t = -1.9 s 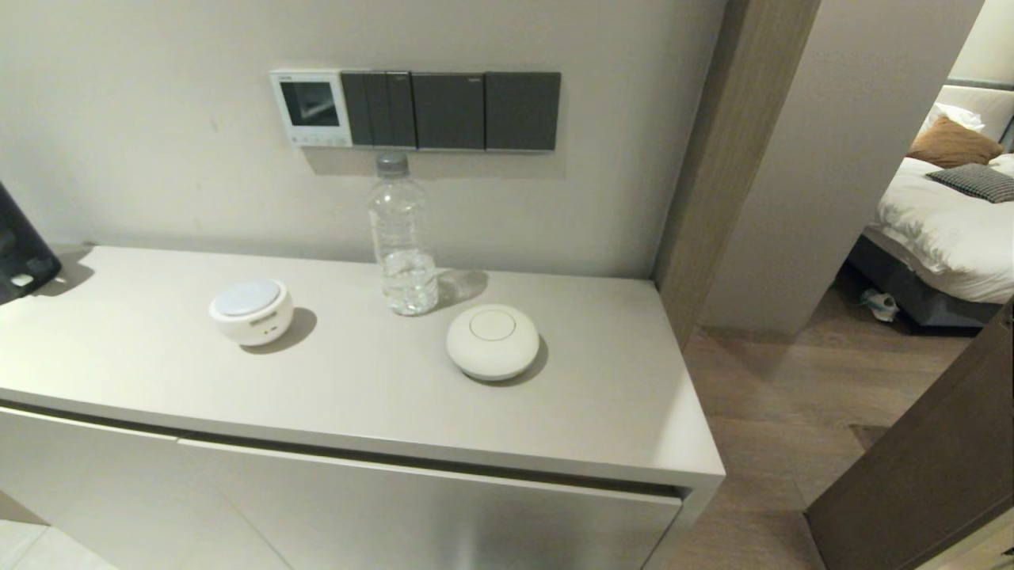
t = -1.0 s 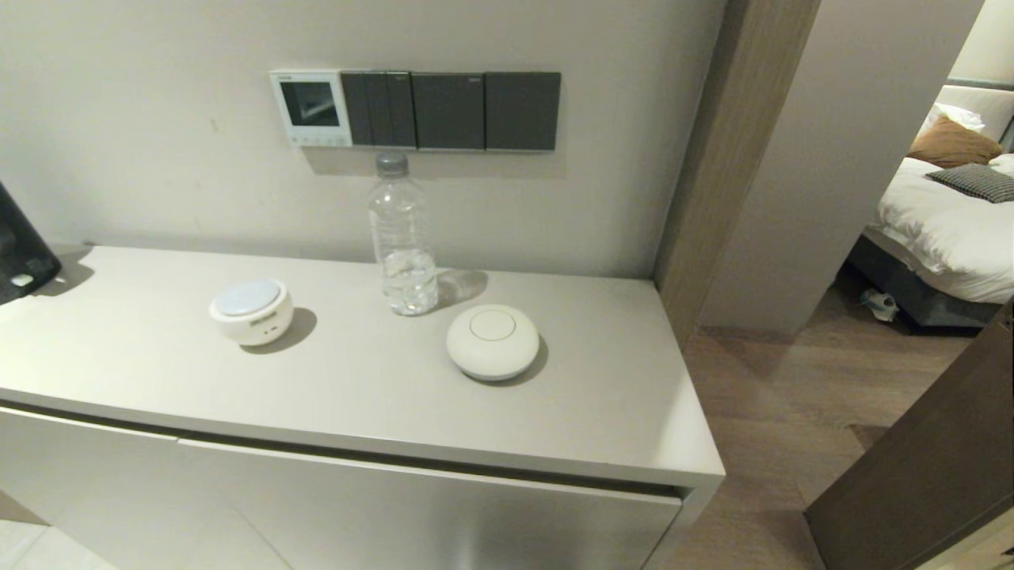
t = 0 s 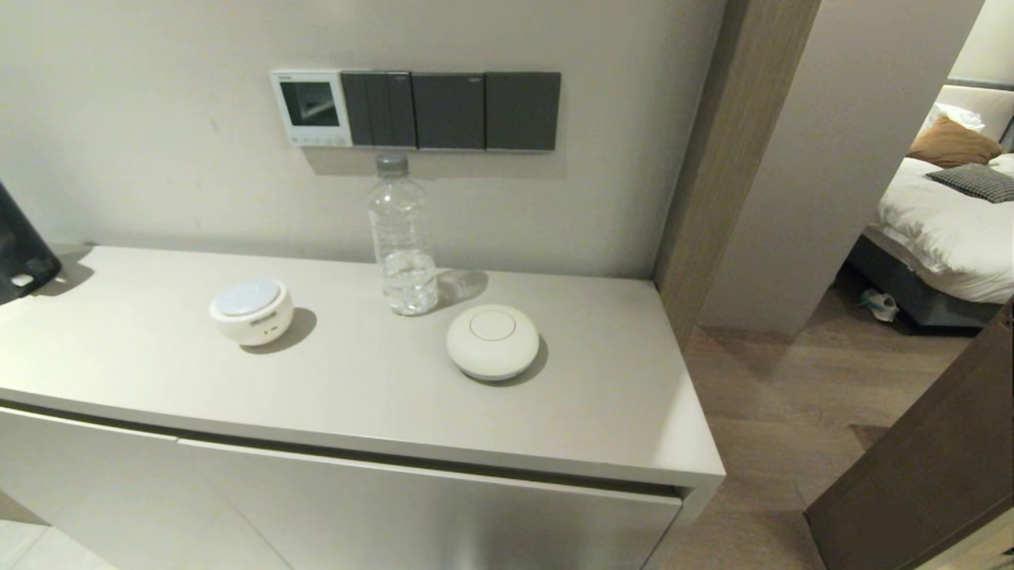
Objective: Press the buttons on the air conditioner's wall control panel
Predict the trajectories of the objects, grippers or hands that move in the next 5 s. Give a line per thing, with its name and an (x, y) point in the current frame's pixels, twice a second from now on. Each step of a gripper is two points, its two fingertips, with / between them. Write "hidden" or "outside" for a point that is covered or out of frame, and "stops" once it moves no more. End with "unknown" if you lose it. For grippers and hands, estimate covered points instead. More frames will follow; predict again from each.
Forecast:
robot's left gripper: outside outside (162, 78)/(163, 77) (289, 97)/(290, 97) (333, 122)/(334, 122) (343, 138)/(344, 138) (342, 145)/(343, 145) (335, 142)/(336, 142) (331, 139)/(332, 139) (313, 133)/(315, 133) (304, 136)/(305, 136)

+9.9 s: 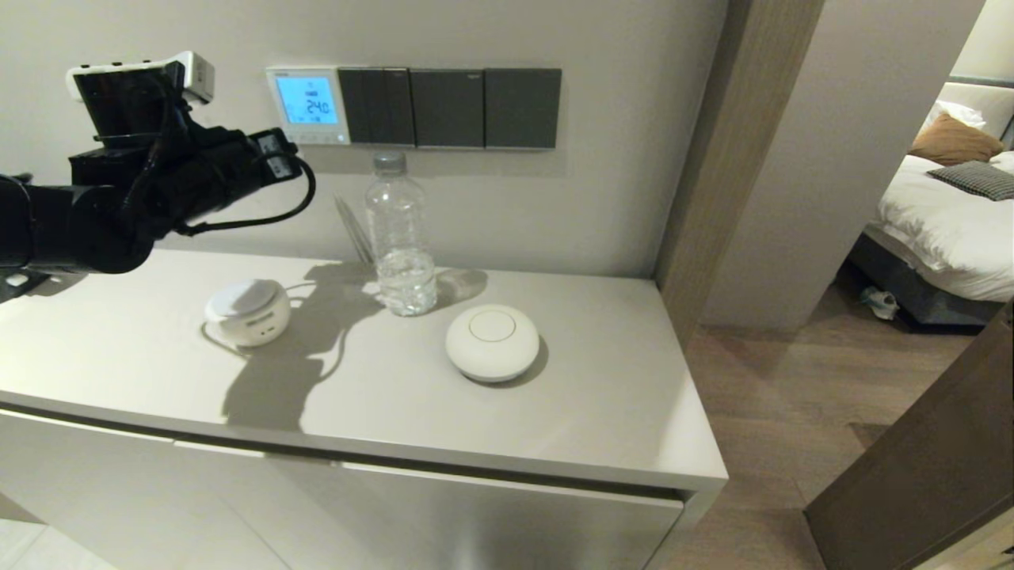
robot's left gripper: (289, 146)/(290, 146) (234, 138)/(236, 137) (74, 208)/(76, 208) outside outside outside outside outside stops

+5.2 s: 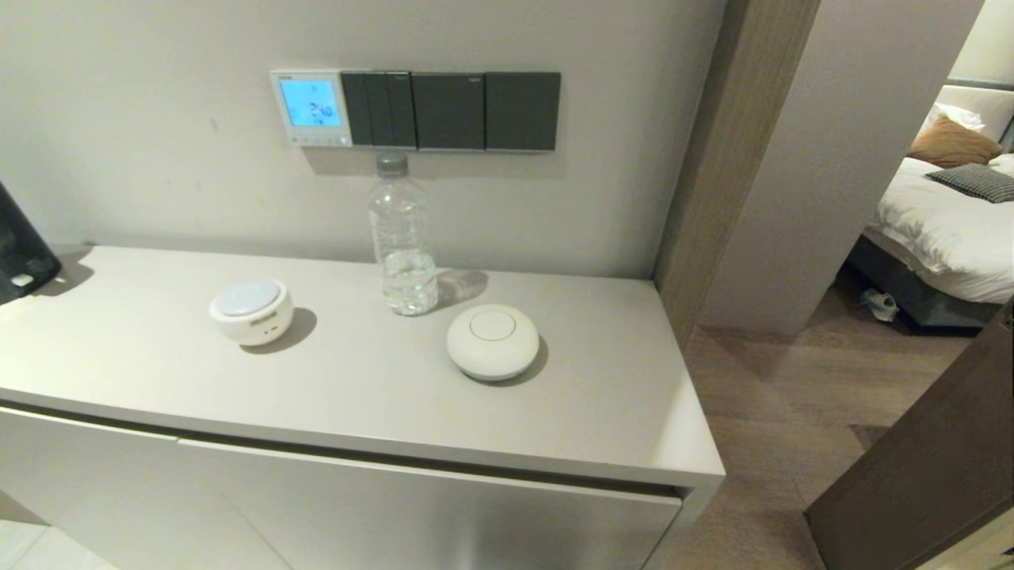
robot's left gripper: outside outside outside outside outside outside outside outside outside outside (53, 55)/(55, 54)

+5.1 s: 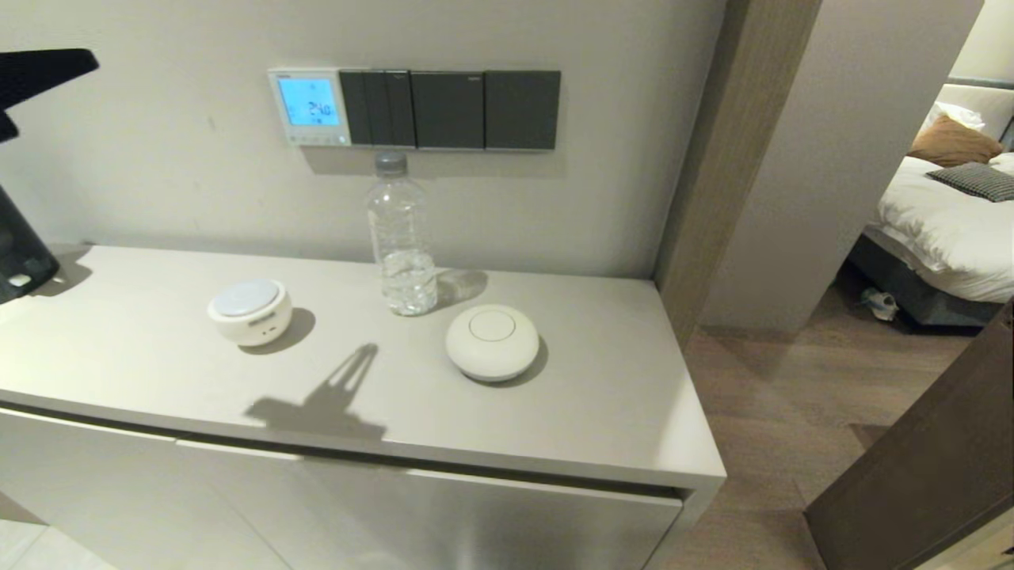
robot's left gripper: (82, 59)/(84, 59) (241, 104)/(243, 104) (310, 153)/(312, 153) (327, 148)/(328, 148) (336, 143)/(337, 143) (341, 143)/(342, 143) (342, 146)/(343, 145) (322, 125)/(324, 125) (263, 106)/(265, 106) (124, 210)/(126, 210) outside

